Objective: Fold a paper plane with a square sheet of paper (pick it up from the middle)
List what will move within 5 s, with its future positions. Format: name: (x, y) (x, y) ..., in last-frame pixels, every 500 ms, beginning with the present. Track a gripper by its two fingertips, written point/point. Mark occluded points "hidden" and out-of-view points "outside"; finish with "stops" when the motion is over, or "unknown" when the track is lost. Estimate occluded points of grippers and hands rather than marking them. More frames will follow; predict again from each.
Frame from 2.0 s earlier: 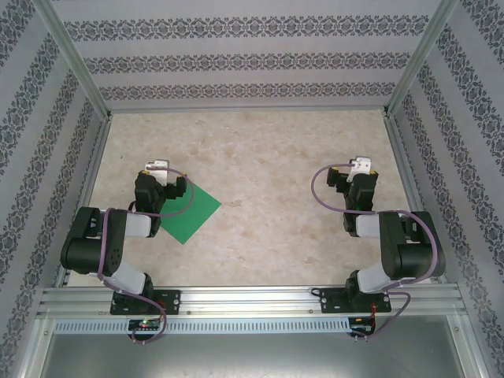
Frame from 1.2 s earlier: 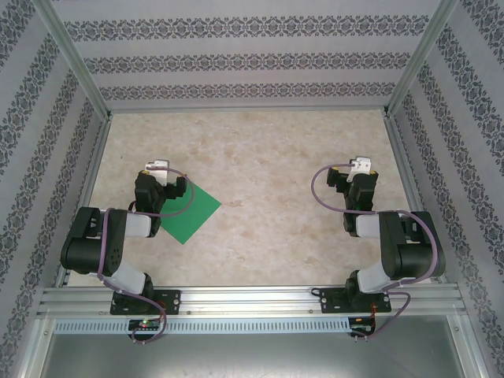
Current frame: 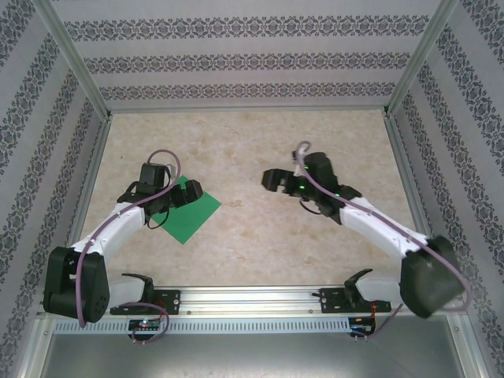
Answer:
green square paper sheet: (184, 209) (184, 209) (185, 209) (209, 212) (233, 214) (253, 216) (253, 216) (256, 210) (260, 208) stops
robot's left gripper: (176, 201)/(198, 191) (172, 211)/(195, 199) (195, 207)/(220, 203) (235, 213)/(259, 216) (248, 207)/(273, 212) (194, 202)/(222, 197) (183, 200)/(211, 193) (181, 202)/(210, 195) (190, 203)/(219, 198) (188, 200)/(215, 194) (184, 200)/(211, 194)
robot's right gripper: (264, 177)/(285, 181) (221, 182)/(242, 185) (251, 179)/(272, 187) (291, 179)/(313, 192) (293, 184)/(312, 196) (237, 181)/(252, 186) (221, 206)/(236, 207) (228, 193)/(243, 197) (241, 183)/(258, 187) (265, 186)/(284, 191) (252, 188)/(271, 191)

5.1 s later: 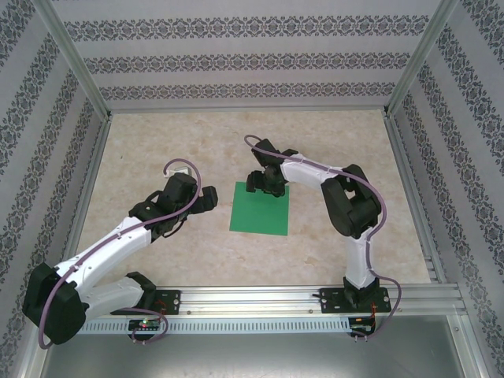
green square paper sheet: (261, 208) (260, 209) (260, 209) (259, 209) (259, 208) (258, 208) (258, 208) (257, 208) (258, 207) (252, 205) (250, 195)
robot's left gripper: (183, 199)/(210, 194) (180, 200)/(208, 195) (182, 201)/(209, 196) (181, 200)/(209, 196) (181, 199)/(209, 196) (174, 200)/(201, 196) (173, 204)/(200, 199) (174, 204)/(201, 199) (175, 204)/(202, 200) (176, 204)/(203, 199) (188, 202)/(213, 197)
robot's right gripper: (252, 190)/(270, 193) (241, 192)/(259, 192) (256, 185)/(275, 187) (253, 191)/(271, 192) (248, 190)/(268, 189) (242, 197)/(268, 199) (245, 204)/(270, 206) (244, 206)/(269, 207) (247, 205)/(266, 206) (245, 199)/(258, 200) (248, 191)/(258, 195)

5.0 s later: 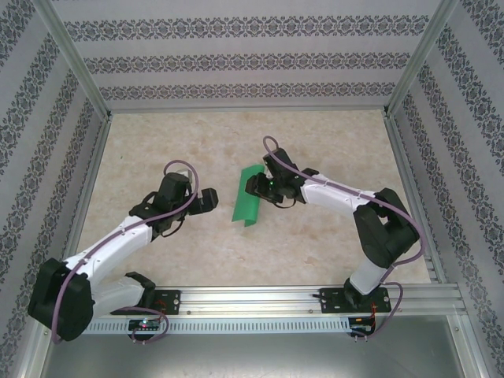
green square paper sheet: (250, 195) (258, 206) (257, 205) (255, 205) (254, 206) (252, 205) (255, 205) stops
robot's left gripper: (187, 202)/(212, 197) (210, 197)/(232, 191) (218, 198)/(240, 192) (218, 198)/(240, 192) (217, 197)/(240, 192) (217, 197)/(240, 192) (217, 197)/(240, 192) (219, 196)/(236, 192) stops
robot's right gripper: (247, 190)/(258, 195) (259, 204)/(274, 211) (260, 198)/(274, 205) (254, 197)/(267, 205) (252, 200)/(261, 205) (249, 195)/(258, 199) (257, 196)/(274, 200) (253, 195)/(272, 198) (256, 197)/(275, 200) stops

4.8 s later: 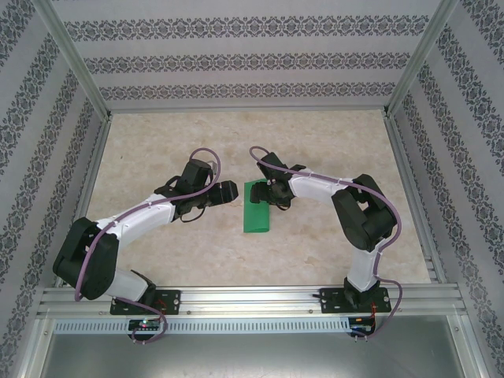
robot's left gripper: (217, 197)/(235, 192) (217, 197)/(235, 192) (217, 197)/(235, 192) (217, 197)/(235, 192) (217, 197)/(235, 192) (217, 197)/(235, 192) (218, 197)/(235, 192) (220, 197)/(233, 193) (237, 204)/(237, 204) (246, 208)/(247, 208) (248, 209)/(248, 209)

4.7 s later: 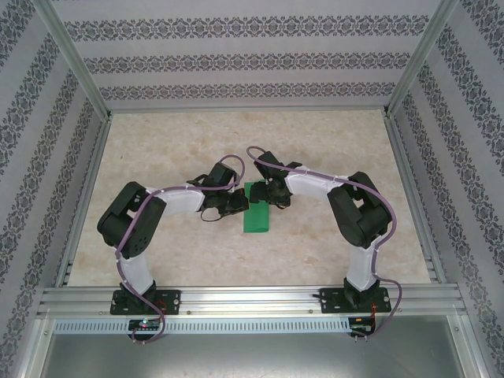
robot's right gripper: (256, 200)/(277, 202) (256, 200)/(277, 202) (256, 193)/(278, 197) (261, 190)/(261, 190) (261, 201)/(262, 202) (263, 205)/(265, 206) (261, 208)/(263, 209) (263, 212)/(265, 214) (263, 219)/(266, 221) (260, 223)/(263, 224) (263, 225)/(266, 227)

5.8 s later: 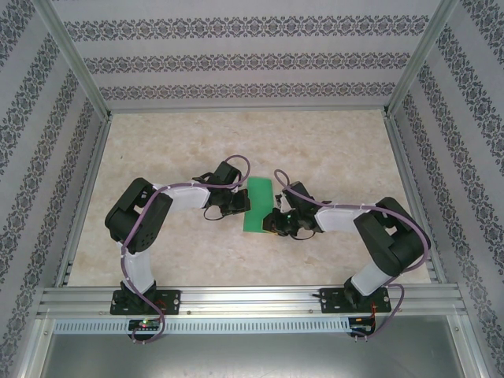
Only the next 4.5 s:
robot's right gripper: (262, 229)/(265, 230) (261, 199)/(264, 200) (264, 204)/(267, 205) (263, 196)/(266, 198) (261, 183)/(264, 185) (262, 187)/(266, 189) (265, 184)/(268, 186) (264, 177)/(267, 179) (264, 180)/(268, 182) (260, 187)/(263, 189)

